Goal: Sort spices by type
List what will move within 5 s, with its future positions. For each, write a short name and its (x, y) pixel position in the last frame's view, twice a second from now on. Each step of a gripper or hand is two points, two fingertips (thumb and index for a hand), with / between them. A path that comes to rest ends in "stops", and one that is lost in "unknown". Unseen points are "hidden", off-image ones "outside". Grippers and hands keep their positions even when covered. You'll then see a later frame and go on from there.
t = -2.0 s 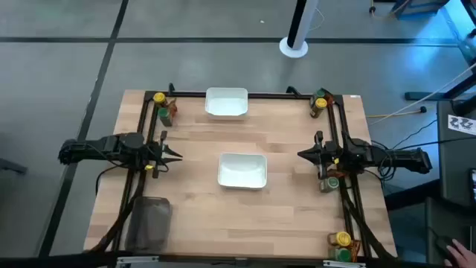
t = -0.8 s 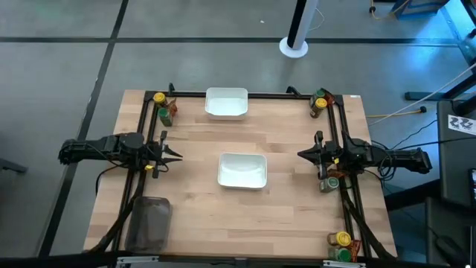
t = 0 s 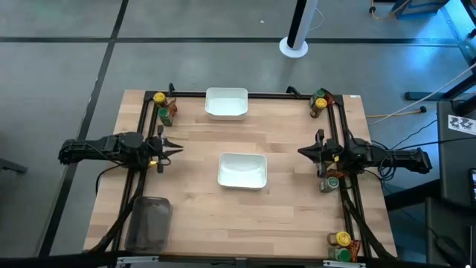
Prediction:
robot's left gripper: (183, 148)/(183, 150) (182, 136)/(183, 138) (182, 142)/(182, 144) (179, 120)/(179, 121) (171, 97)/(173, 98) (164, 98)/(170, 101) (157, 106)/(169, 110) stops
robot's right gripper: (297, 150)/(297, 150) (302, 135)/(302, 135) (303, 129)/(303, 129) (299, 126)/(299, 125) (295, 124)/(296, 124) (295, 125)/(295, 125) (293, 128)/(293, 128) stops

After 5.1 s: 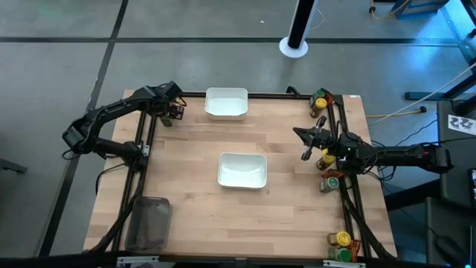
green-lidded spice jar: (165, 117) (165, 117) (165, 117) (174, 118) (184, 109) (198, 101) (210, 96) (211, 97) (211, 99) (212, 100) hidden
robot's left gripper: (157, 110)/(169, 113) (158, 112)/(169, 115) (161, 112)/(169, 115) (172, 115)/(180, 118) (188, 104)/(196, 109) (201, 94)/(209, 99) (208, 87)/(216, 91) (205, 91)/(213, 94) (206, 92)/(214, 96) (206, 93)/(215, 97) (209, 86)/(218, 92)

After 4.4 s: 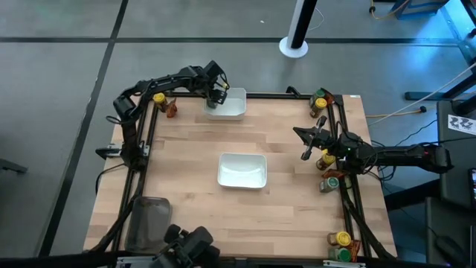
robot's left gripper: (206, 94)/(215, 98) (207, 86)/(216, 91) (222, 92)/(229, 101) (234, 99)/(239, 110) (237, 102)/(240, 113) (221, 97)/(224, 109) (207, 96)/(212, 108) stops
robot's right gripper: (293, 129)/(293, 128) (293, 128)/(293, 128) (293, 128)/(293, 127) (296, 123)/(296, 123) (307, 99)/(308, 99) (307, 76)/(307, 75) (314, 67)/(314, 67) (318, 78)/(318, 78) (312, 91)/(316, 88) (313, 92)/(321, 86) (312, 94)/(320, 89)

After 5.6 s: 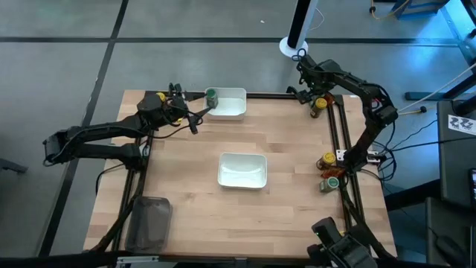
green-lidded spice jar: (317, 98) (317, 98) (317, 98) (317, 98) (315, 98) (314, 98) (302, 93) (285, 90) (264, 92) (249, 94) (242, 93)
hand on the right: outside (326, 264)/(336, 261) (326, 261)/(335, 254) (324, 259)/(335, 253) (326, 260)/(335, 254) (325, 262)/(334, 256) (315, 264)/(327, 259) (307, 262)/(314, 251) (287, 255)/(296, 249) (273, 261)/(280, 252) (266, 258)/(272, 251)
robot's right gripper: (310, 99)/(323, 93) (313, 97)/(326, 90) (311, 97)/(324, 92) (309, 100)/(321, 95) (310, 100)/(318, 96) (308, 101)/(315, 97) (296, 97)/(303, 92) (279, 95)/(285, 87) (261, 97)/(266, 88) (250, 98)/(253, 89) (244, 95)/(248, 86)

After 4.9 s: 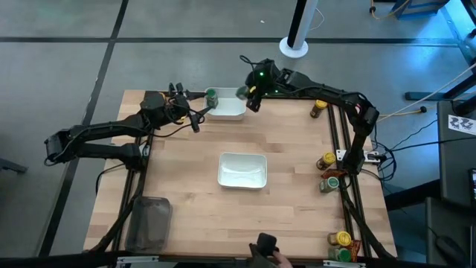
green-lidded spice jar: (243, 92) (236, 94) (229, 96) (227, 104) (226, 107) (226, 107) (227, 106) (224, 106) stops
hand on the right: (268, 258)/(274, 252) (257, 256)/(263, 247) (246, 254)/(251, 243) (246, 256)/(251, 245) (245, 257)/(249, 246) (244, 257)/(248, 245) (242, 256)/(245, 244) (238, 254)/(240, 242) (233, 251)/(235, 239) (232, 249)/(238, 236) (241, 254)/(248, 241)
robot's right gripper: (245, 96)/(249, 87) (237, 94)/(241, 85) (229, 99)/(233, 91) (229, 107)/(232, 100) (226, 109)/(229, 102) (225, 110)/(228, 102) (225, 109)/(228, 102) (219, 107)/(222, 99) (216, 110)/(219, 102) (219, 109)/(223, 96) (228, 105)/(232, 91)

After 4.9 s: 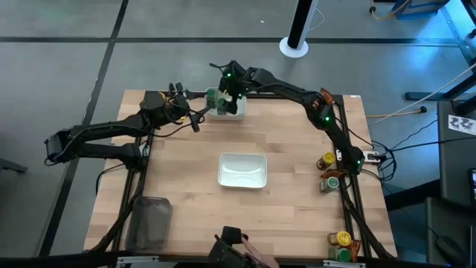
hand on the right: (237, 252)/(242, 237) (261, 266)/(268, 258) outside outside outside outside outside outside outside outside outside
robot's right gripper: (224, 105)/(228, 91) (244, 111)/(247, 96) (261, 130)/(264, 113) (290, 146)/(296, 129) (307, 160)/(320, 148) (320, 181)/(335, 171) (329, 184)/(346, 177) (326, 184)/(342, 177) (326, 185)/(343, 179) (324, 185)/(341, 180) (323, 183)/(340, 179)

